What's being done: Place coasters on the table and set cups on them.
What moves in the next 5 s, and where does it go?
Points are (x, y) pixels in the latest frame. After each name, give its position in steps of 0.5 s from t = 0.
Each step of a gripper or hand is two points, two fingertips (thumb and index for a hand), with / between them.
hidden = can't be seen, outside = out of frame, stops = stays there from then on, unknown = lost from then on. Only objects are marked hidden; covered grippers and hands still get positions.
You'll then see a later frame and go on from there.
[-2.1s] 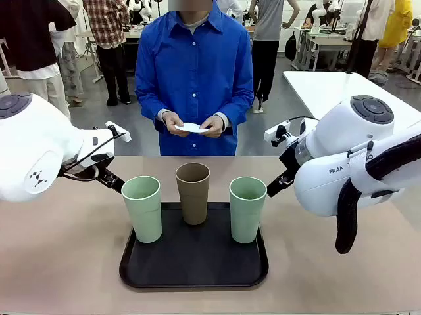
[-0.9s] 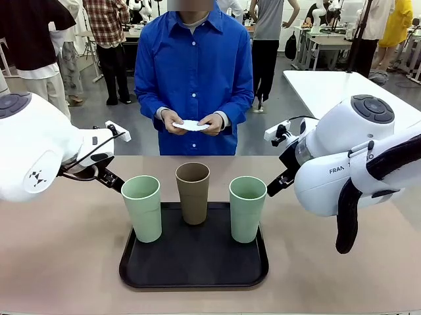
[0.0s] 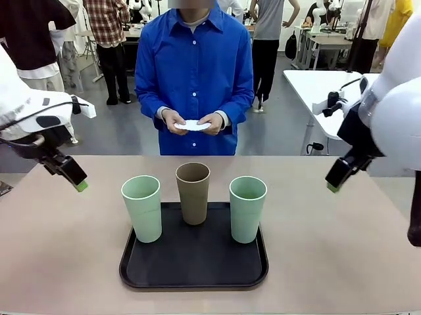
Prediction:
white scalloped paper coaster: (189, 125) (191, 125) (193, 126) (193, 127) (193, 127) (194, 140) (195, 156) (196, 173) (200, 177) stops
stack of white paper coasters: (195, 125) (198, 125) (200, 125) (201, 126) (201, 126) (204, 125) (208, 123) (212, 121) (210, 120) (197, 125) (181, 129)
hand on the left: (185, 123)/(187, 131) (181, 123)/(186, 130) (181, 125)/(183, 131) (181, 125)/(182, 131) (181, 125)/(182, 131) (182, 137)/(182, 142) (184, 151)/(182, 156) (186, 165)/(182, 170) (190, 168)/(185, 173) (186, 130)/(188, 138) (178, 127)/(176, 134)
hand on the right: (198, 123)/(202, 130) (201, 125)/(204, 130) (204, 125)/(205, 129) (204, 125)/(205, 130) (204, 125)/(205, 130) (208, 123)/(207, 128) (212, 122)/(209, 126) (217, 120)/(211, 124) (215, 119)/(209, 124) (203, 123)/(199, 129) (186, 127)/(182, 133)
robot's left gripper: (80, 189)/(56, 173) (69, 188)/(43, 170) (59, 162)/(43, 163) outside outside outside stops
robot's right gripper: (361, 171)/(333, 191) (367, 175)/(338, 196) (377, 184)/(349, 191) outside outside outside outside stops

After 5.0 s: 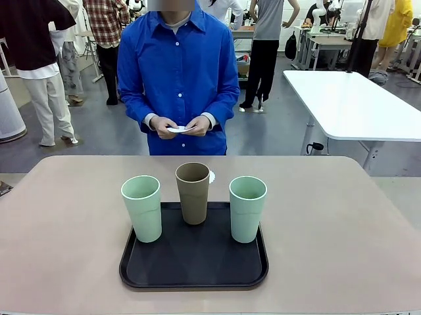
stack of white paper coasters: (181, 129) (186, 127) (191, 126) (195, 124) (197, 124) stops
hand on the left: (178, 127)/(176, 134) (182, 126)/(181, 132) (187, 124)/(186, 131) (190, 123)/(190, 130) (192, 123)/(192, 129) stops
hand on the right: (186, 127)/(182, 133) (191, 126)/(190, 131) (196, 124)/(197, 130) (199, 123)/(202, 129) (201, 123)/(204, 129) (203, 123)/(206, 129) (205, 125)/(207, 129) stops
robot's right gripper: outside outside outside outside (362, 158)/(348, 154) (350, 179)/(338, 187) (351, 177)/(341, 184) (310, 169)/(310, 180) (294, 169)/(304, 183) (295, 174)/(307, 191) (293, 174)/(306, 194)

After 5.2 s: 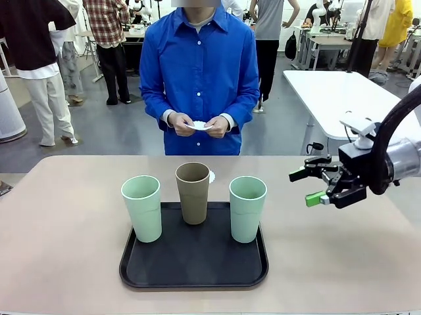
robot's right gripper: (290, 180)/(304, 202) (284, 202)/(299, 224) (276, 196)/(285, 220) (265, 208)/(275, 232) (260, 208)/(268, 231) (256, 205)/(263, 227) (254, 199)/(259, 220) (251, 198)/(255, 218) (248, 200)/(252, 220) (238, 202)/(243, 222) (231, 213)/(232, 214)

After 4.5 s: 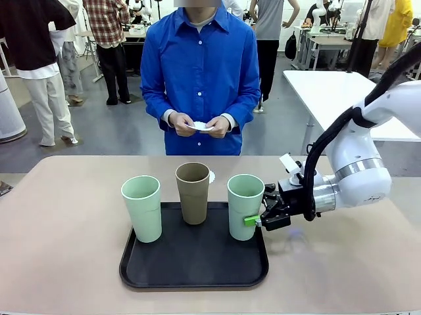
light green plastic cup: (245, 207) (245, 204) (245, 202) (246, 165) (248, 152) (243, 124) (234, 114) (232, 113) (228, 119) (217, 131) (211, 134)
robot's right gripper: (238, 202)/(243, 222) (231, 213)/(232, 214) (234, 199)/(238, 216) (237, 157)/(240, 168) (237, 154)/(239, 164) (234, 127)/(233, 136) (228, 117)/(225, 123) (226, 114)/(223, 120) (225, 122)/(223, 130) (207, 133)/(207, 143) (197, 139)/(196, 149)

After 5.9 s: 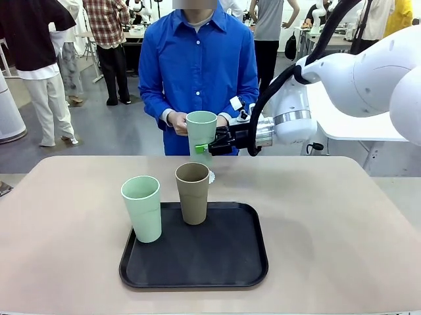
light green plastic cup: (201, 140) (202, 141) (202, 147) (200, 151) (199, 153) (198, 155) (198, 155) (199, 155) stops
robot's right gripper: (196, 140)/(195, 150) (197, 140)/(196, 150) (199, 149)/(199, 159) (196, 149)/(195, 160) (195, 152)/(194, 162) (194, 154)/(193, 163) (194, 154)/(193, 164) (195, 155)/(194, 164) (196, 155)/(195, 165) (197, 155)/(196, 165) (200, 153)/(199, 163)

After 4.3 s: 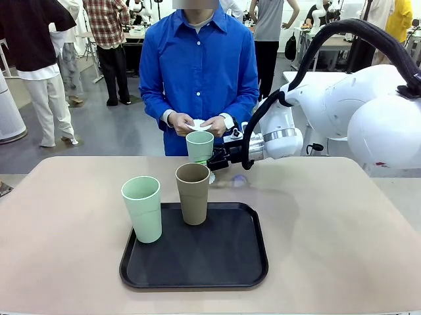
robot's right gripper: (196, 155)/(195, 165) (199, 154)/(197, 164) (202, 152)/(201, 162) (201, 152)/(201, 162) (203, 152)/(203, 162) (213, 151)/(213, 161) (231, 149)/(229, 160) (245, 139)/(235, 149) (251, 140)/(236, 151) stops

